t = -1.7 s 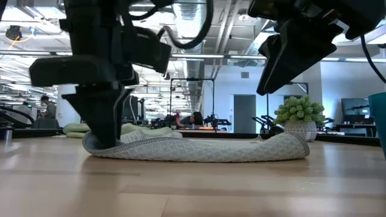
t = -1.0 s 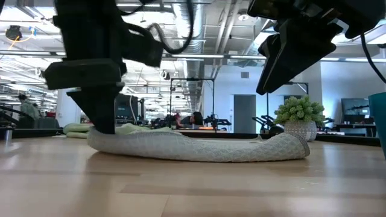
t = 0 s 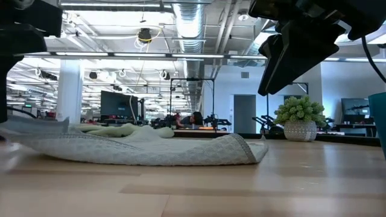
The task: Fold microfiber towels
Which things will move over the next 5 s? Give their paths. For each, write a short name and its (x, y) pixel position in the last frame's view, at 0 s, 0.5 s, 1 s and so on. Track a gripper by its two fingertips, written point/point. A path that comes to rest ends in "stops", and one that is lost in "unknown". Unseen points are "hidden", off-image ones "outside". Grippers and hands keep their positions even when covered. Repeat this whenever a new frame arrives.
robot's right gripper: (270, 92)/(261, 93) (263, 70)/(251, 80) (240, 132)/(232, 130) (230, 145)/(220, 140) (249, 135)/(227, 136) (233, 128)/(223, 136) (218, 123)/(219, 135) (227, 133)/(229, 144) (228, 129)/(229, 143) (226, 124)/(226, 141) (216, 114)/(217, 133)

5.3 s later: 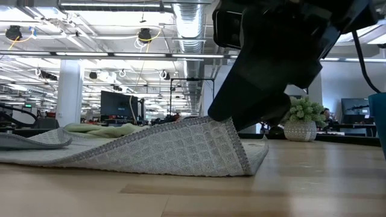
grey microfiber towel: (135, 149) (135, 150) (135, 151) (135, 151) (135, 151) (136, 151) (136, 151) (139, 146) (152, 126) (171, 120) (177, 123)
robot's left gripper: outside outside (4, 84)/(4, 85) (61, 112)/(66, 118) (71, 127)/(77, 134) (68, 133)/(74, 141) (70, 137)/(74, 145) (73, 140)/(73, 140) (64, 83)/(64, 83) (114, 70)/(114, 70) (135, 78)/(135, 78)
robot's right gripper: (214, 115)/(215, 133) (219, 123)/(218, 129) (222, 126)/(222, 127) (222, 126)/(222, 127) (223, 126)/(223, 127) (229, 127)/(229, 127) (229, 127)/(228, 127) (228, 127)/(228, 127) (233, 79)/(232, 79) (260, 84)/(260, 84) (265, 95)/(265, 95)

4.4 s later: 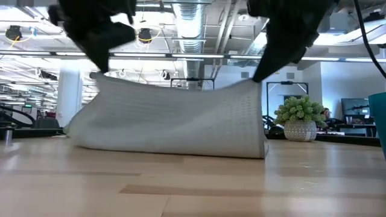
grey microfiber towel: (170, 119) (176, 123) (182, 126) (179, 135) (178, 139) (178, 139) (178, 139) (178, 139) (178, 139) (182, 139) (200, 139)
robot's left gripper: (103, 71)/(103, 71) (131, 75)/(131, 75) (143, 85)/(143, 85) (146, 88)/(149, 90) (136, 103)/(140, 107) (98, 126)/(94, 129) (93, 137)/(86, 141) (97, 132)/(89, 135) (107, 139)/(99, 143) (104, 141)/(103, 142) (154, 118)/(154, 118)
robot's right gripper: (254, 79)/(254, 79) (265, 94)/(265, 94) (266, 98)/(266, 98) (262, 101)/(264, 99) (260, 103)/(266, 99) (261, 105)/(267, 101) (259, 104)/(265, 101) (256, 103)/(263, 101) (256, 103)/(262, 101) (256, 103)/(262, 100) (256, 97)/(261, 93)

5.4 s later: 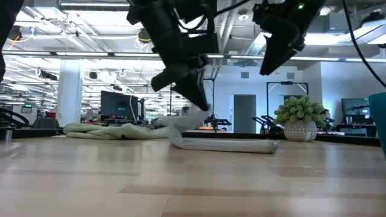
grey microfiber towel: (214, 137) (221, 133) (227, 132) (228, 140) (229, 142) (229, 142) (230, 142) (232, 142) (229, 142) (223, 142) (223, 142)
robot's left gripper: (204, 110)/(203, 110) (234, 95)/(234, 95) (238, 105)/(238, 105) (242, 100)/(240, 103) (210, 102)/(207, 108) (186, 103)/(183, 106) (198, 124)/(195, 129) (189, 138)/(185, 143) (192, 145)/(187, 149) (202, 150)/(198, 153) (206, 114)/(203, 116)
robot's right gripper: (261, 74)/(265, 74) (266, 69)/(270, 69) (266, 70)/(270, 70) (266, 70)/(270, 70) (269, 71)/(272, 73) (258, 83)/(254, 87) (252, 136)/(249, 133) (267, 148)/(265, 145) (274, 150)/(274, 146) (273, 146)/(274, 140) (265, 118)/(267, 116)

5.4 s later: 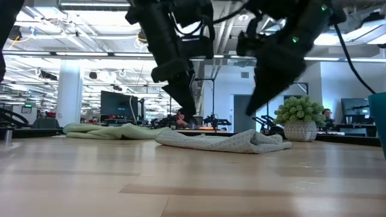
grey microfiber towel: (223, 142) (222, 143) (222, 143) (221, 143) (224, 144) (224, 144) (227, 144) (229, 144) (238, 138) (277, 114) (318, 97)
robot's left gripper: (195, 112)/(194, 114) (182, 129)/(181, 131) (173, 144)/(171, 148) (173, 148)/(171, 152) (187, 123)/(183, 126) (180, 125)/(174, 129) (180, 138)/(174, 142) (178, 154)/(173, 159) (196, 142)/(196, 142) (237, 90)/(237, 90) (287, 33)/(287, 33)
robot's right gripper: (244, 112)/(245, 111) (247, 148)/(246, 144) (258, 152)/(256, 147) (275, 143)/(273, 139) (271, 117)/(265, 115) (281, 145)/(267, 138) (283, 154)/(269, 146) (284, 154)/(272, 146) (287, 144)/(286, 144) (316, 95)/(314, 95) outside

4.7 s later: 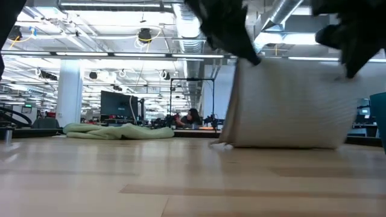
grey microfiber towel: (293, 104) (335, 93) (359, 81) (374, 99) (377, 112) (379, 109) (381, 106) (382, 99) (383, 90) (383, 86) (383, 86)
robot's left gripper: (256, 66)/(256, 66) (313, 19)/(313, 19) outside outside outside outside outside outside outside outside outside
robot's right gripper: (345, 78)/(344, 79) outside outside outside outside outside outside outside outside outside outside

